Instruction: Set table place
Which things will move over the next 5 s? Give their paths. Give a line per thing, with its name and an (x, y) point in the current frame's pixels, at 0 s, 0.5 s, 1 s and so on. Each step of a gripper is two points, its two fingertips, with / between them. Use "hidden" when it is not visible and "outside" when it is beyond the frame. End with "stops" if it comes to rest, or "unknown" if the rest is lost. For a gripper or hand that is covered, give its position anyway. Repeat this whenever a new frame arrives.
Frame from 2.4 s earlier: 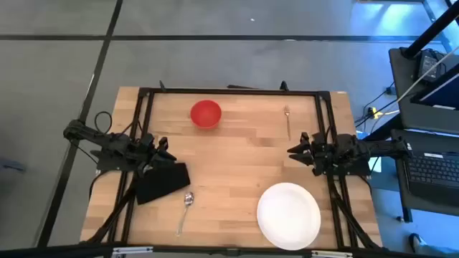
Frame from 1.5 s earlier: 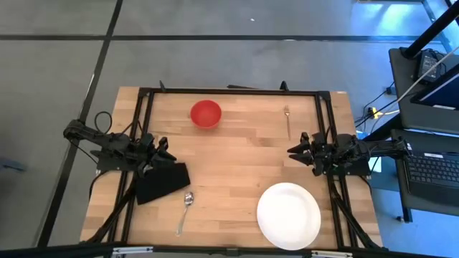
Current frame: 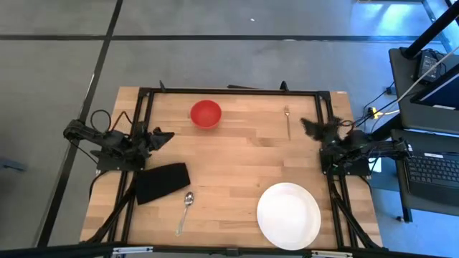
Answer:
white plate: (288, 216) (288, 216) (288, 216) (288, 216) (288, 216) (288, 216) (284, 216) (273, 214) (262, 212) (248, 196) (234, 179)
robot's left gripper: (174, 135)/(173, 136) (156, 125)/(153, 127) (186, 155)/(184, 160) (195, 147)/(194, 155) (195, 143)/(195, 150) (195, 146)/(194, 153) (195, 147)/(194, 154) (195, 147)/(194, 154) (195, 147)/(194, 154) (195, 147)/(194, 153) (195, 143)/(194, 150)
robot's right gripper: (305, 117)/(302, 117) (315, 98)/(312, 93) (259, 115)/(261, 111) (257, 152)/(259, 148) (290, 161)/(292, 155) (288, 179)/(290, 175) (292, 185)/(295, 181) (291, 186)/(294, 182) (276, 186)/(276, 186) (254, 147)/(254, 147) (251, 155)/(251, 155)

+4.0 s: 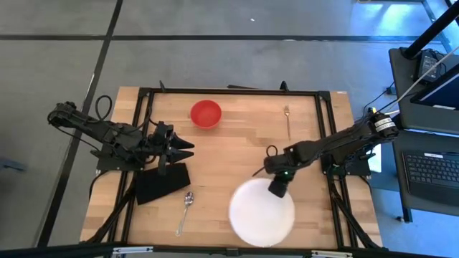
white plate: (262, 212) (248, 196) (234, 179) (227, 172) (226, 173) stops
red bowl: (206, 114) (206, 114) (206, 114) (206, 114) (206, 114) (206, 114) (206, 114) (206, 114) (206, 114) (207, 118) (209, 129)
robot's left gripper: (195, 147)/(194, 154) (195, 147)/(194, 153) (195, 143)/(194, 150) (195, 143)/(194, 150) (195, 143)/(194, 150) (197, 134)/(200, 138) (206, 123)/(209, 128) (214, 120)/(218, 126) (212, 123)/(216, 128) (211, 125)/(215, 129) (210, 131)/(211, 131)
robot's right gripper: (276, 186)/(276, 186) (254, 147)/(254, 147) (251, 155)/(251, 155) (248, 158)/(249, 157) (242, 155)/(245, 154) (236, 151)/(238, 148) (227, 150)/(228, 145) (231, 155)/(232, 150) stops

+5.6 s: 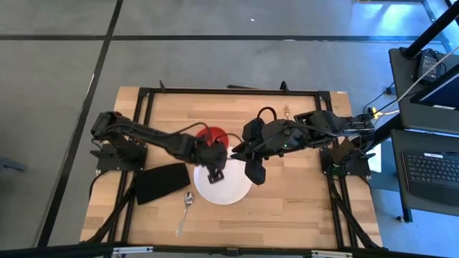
red bowl: (212, 142) (219, 165) (227, 174) (224, 178) stops
robot's left gripper: (220, 160)/(220, 160) (226, 184)/(226, 184) (229, 187)/(229, 187) (230, 194)/(230, 194) (229, 192)/(230, 195) (234, 188)/(236, 193) (226, 171)/(228, 175) (213, 131)/(215, 135) (199, 103)/(202, 106) (199, 96)/(202, 99) (199, 96)/(202, 99)
robot's right gripper: (231, 157)/(232, 152) (232, 158)/(232, 153) (234, 162)/(235, 157) (235, 163)/(235, 158) (235, 166)/(236, 161) (240, 167)/(240, 162) (273, 125)/(275, 121) (296, 113)/(300, 111) (293, 115)/(296, 114) (290, 120)/(294, 121) (290, 120)/(293, 120)

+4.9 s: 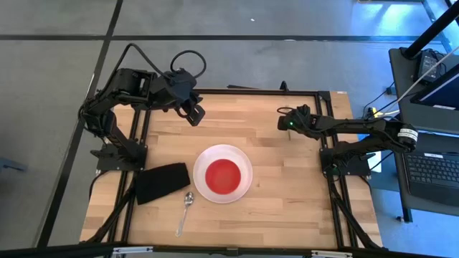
gold fork: (288, 123) (288, 123) (288, 123) (286, 122) (280, 135) (273, 161) (267, 168) (264, 173) stops
robot's left gripper: (199, 96)/(202, 99) (199, 96)/(202, 99) (199, 96)/(202, 99) (199, 95)/(202, 98) (198, 91)/(200, 95) (185, 84)/(188, 88) (181, 83)/(184, 86) (181, 83)/(184, 86) (181, 82)/(184, 86) (181, 81)/(184, 84) (190, 117)/(193, 120)
robot's right gripper: (290, 120)/(294, 120) (286, 124)/(290, 124) (286, 123)/(289, 123) (283, 125)/(284, 125) (285, 123)/(285, 123) (272, 156)/(273, 156) (268, 168)/(269, 168) (264, 171)/(265, 171) (261, 172)/(265, 172) (265, 162)/(272, 162) (267, 127)/(274, 125)

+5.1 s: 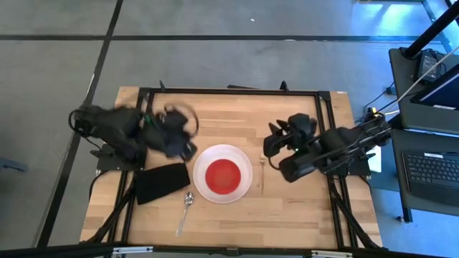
silver spoon: (184, 212) (184, 212) (184, 212) (184, 212) (184, 212) (184, 213) (185, 219) (202, 188) (206, 182) (211, 180) (214, 177)
robot's left gripper: (190, 133)/(193, 136) (190, 202)/(193, 203) (190, 212)/(193, 214) (184, 210)/(187, 211) (183, 217)/(185, 218) (183, 216)/(184, 217) (183, 222)/(184, 222) (200, 194)/(200, 194) (204, 186)/(204, 186) (209, 181)/(209, 181) (210, 180)/(211, 180)
robot's right gripper: (269, 125)/(276, 122) (279, 116)/(285, 112) stops

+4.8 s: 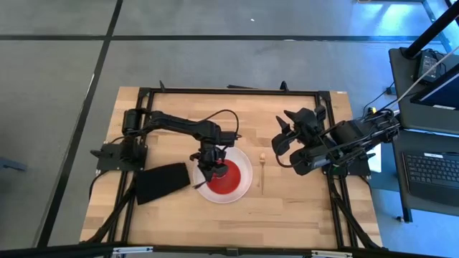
robot's left gripper: (209, 181)/(209, 181) (214, 177)/(215, 178) (217, 175)/(219, 176) (231, 159)/(231, 160) (183, 127)/(183, 128) (157, 116)/(157, 118) (171, 136)/(171, 137) (187, 166)/(187, 166) (192, 148)/(192, 148) stops
robot's right gripper: (277, 117)/(284, 112) (277, 117)/(284, 112) (277, 117)/(284, 112) (291, 116)/(298, 111) (299, 122)/(305, 117) (274, 129)/(275, 123) (280, 122)/(282, 116) (279, 127)/(279, 122) (275, 118)/(277, 112) (268, 135)/(268, 131) (273, 141)/(273, 136)

